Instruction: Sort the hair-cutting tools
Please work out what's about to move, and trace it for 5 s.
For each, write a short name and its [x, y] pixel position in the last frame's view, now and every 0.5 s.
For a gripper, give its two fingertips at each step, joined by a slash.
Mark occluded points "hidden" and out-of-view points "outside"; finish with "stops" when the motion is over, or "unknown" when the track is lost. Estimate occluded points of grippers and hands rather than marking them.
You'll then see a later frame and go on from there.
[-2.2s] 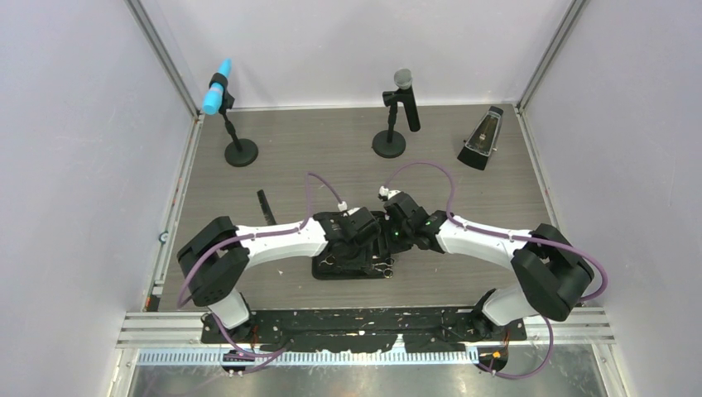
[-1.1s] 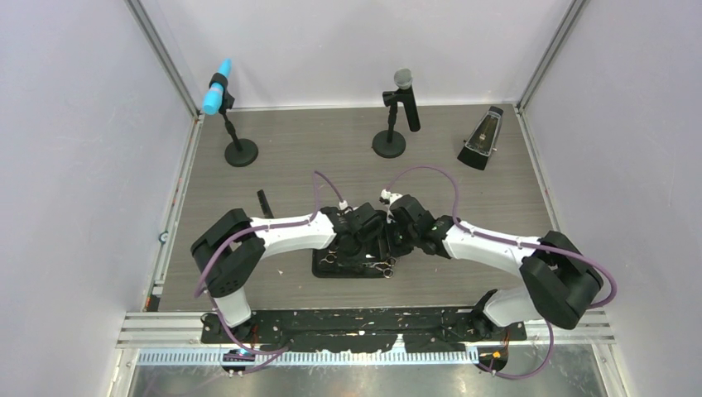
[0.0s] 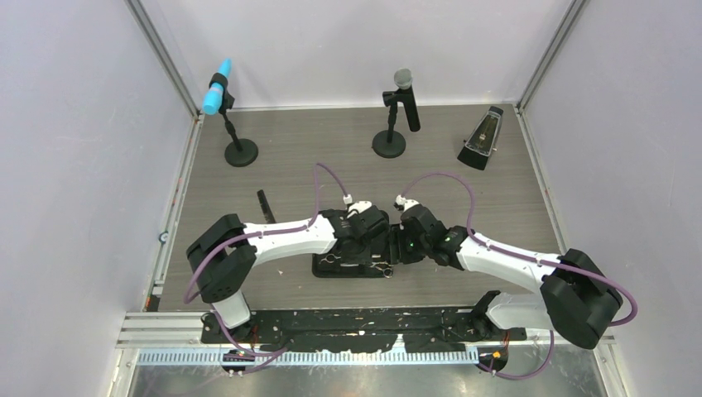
robot's left gripper: [357, 261]/[366, 261] [359, 265]/[368, 265] [356, 263]/[363, 263] [338, 260]/[349, 261] [339, 262]/[349, 264] [339, 265]/[349, 266] [345, 265]/[346, 265] stops
robot's right gripper: [384, 259]/[396, 257] [386, 259]/[398, 258] [387, 260]/[399, 259] [377, 251]/[389, 250] [374, 251]/[386, 250] [370, 255]/[382, 253] [364, 258]/[375, 256] [378, 262]/[390, 261] [376, 266]/[383, 266] stops

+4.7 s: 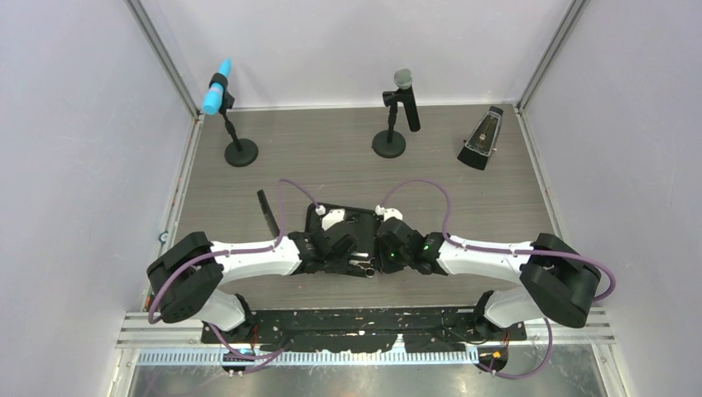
robot's left gripper: [345, 264]/[345, 264] [345, 263]/[346, 263] [345, 262]/[346, 262] [341, 260]/[342, 260] [347, 260]/[348, 260] [347, 259]/[351, 260] [314, 245]/[338, 242] [289, 244]/[313, 240] [294, 248]/[313, 246] [304, 246]/[316, 246] [306, 247]/[315, 246]
robot's right gripper: [376, 266]/[377, 266] [374, 259]/[385, 258] [372, 264]/[380, 263] [359, 266]/[363, 265] [357, 261]/[361, 259] [364, 260]/[372, 257] [371, 270]/[383, 263] [371, 268]/[381, 251] [374, 274]/[379, 256] [372, 268]/[374, 259] [368, 263]/[368, 261]

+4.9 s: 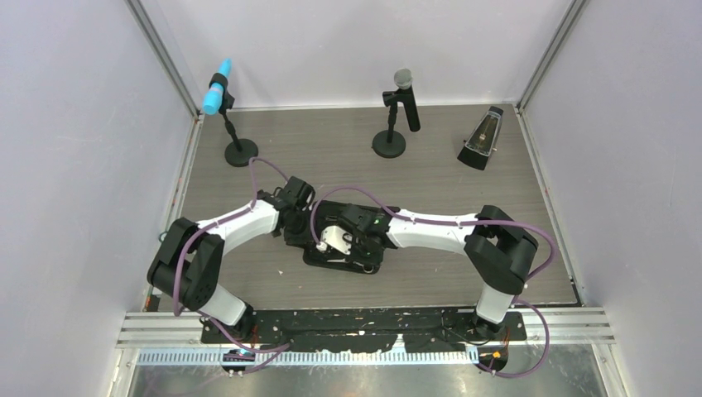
robot's left gripper: [306, 247]/[315, 246] [307, 247]/[314, 247] [306, 247]/[311, 247] [305, 250]/[310, 249] [302, 250]/[312, 249] [313, 252]/[324, 253] [324, 256]/[332, 258] [325, 259]/[331, 262] [323, 260]/[327, 261] [329, 265]/[330, 265] [331, 259]/[336, 261]
robot's right gripper: [369, 264]/[369, 261] [363, 260]/[363, 259] [366, 258]/[366, 257] [368, 258]/[369, 257] [371, 256]/[375, 249] [377, 241]/[390, 233] [373, 242]/[386, 239] [370, 241]/[382, 238] stops

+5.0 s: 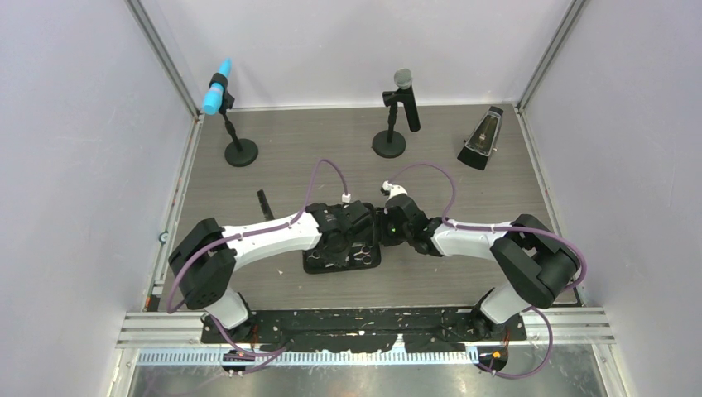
black zip case with scissors: [340, 237] [335, 236] [330, 236] [321, 236] [315, 238] [314, 240] [314, 241] [314, 241] [312, 250] [311, 256] [310, 257]
robot's left gripper: [332, 259]/[336, 261] [321, 261]/[330, 266] [320, 265]/[323, 267] [312, 266]/[312, 266] [321, 268]/[321, 268] [331, 267]/[332, 267] [334, 267]/[335, 267] [335, 267]/[335, 267] [338, 269]/[339, 269] [347, 268]/[348, 268] [315, 258]/[331, 259]
robot's right gripper: [367, 238]/[378, 237] [366, 237]/[377, 236] [366, 237]/[376, 236] [366, 236]/[376, 235] [354, 250]/[357, 249] [344, 257]/[346, 257] [341, 256]/[342, 256] [340, 256]/[341, 256] [336, 256]/[337, 256] [334, 257]/[335, 257] [339, 257]/[342, 256]

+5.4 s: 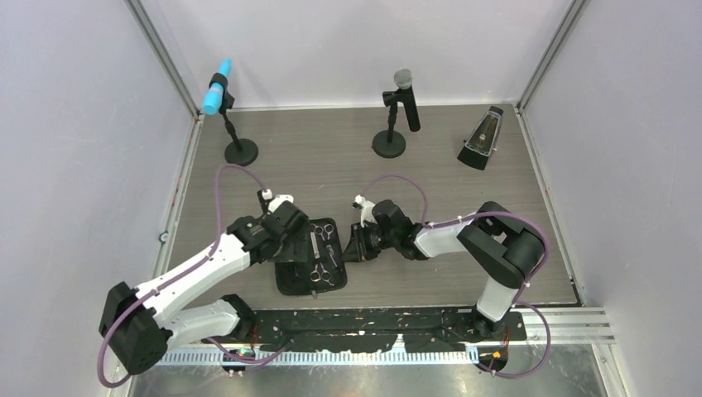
robot's left gripper: [268, 254]/[299, 254] [261, 264]/[288, 263] [275, 266]/[290, 264] [282, 268]/[292, 267] stops
robot's right gripper: [342, 259]/[344, 259] [337, 250]/[341, 248] [334, 252]/[338, 250] [335, 257]/[338, 256] [334, 256]/[335, 256] [337, 249]/[340, 248] [334, 253]/[340, 250] [335, 253]/[336, 252] stops

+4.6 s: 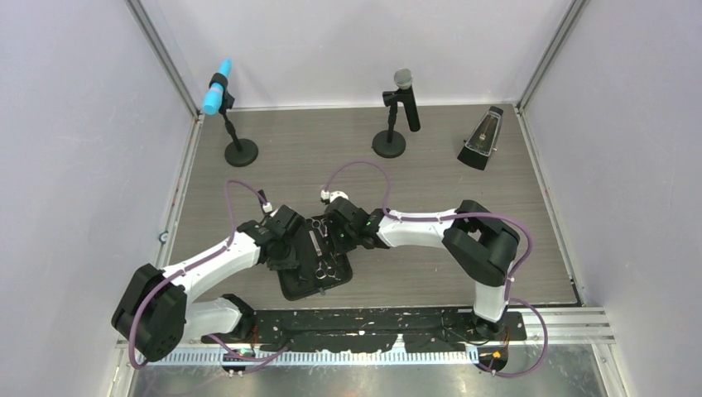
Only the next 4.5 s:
robot's left gripper: [287, 268]/[293, 267] [288, 268]/[294, 267] [290, 268]/[295, 267] [292, 268]/[297, 267] [292, 268]/[297, 267] [298, 268]/[302, 267] stops
robot's right gripper: [331, 250]/[333, 249] [334, 253]/[336, 253] [336, 261]/[337, 260] [330, 246]/[337, 242] [333, 250]/[339, 246] [336, 252]/[341, 249] [337, 248]/[344, 243] [339, 246]/[346, 242] [341, 247]/[343, 245] [344, 252]/[346, 251]

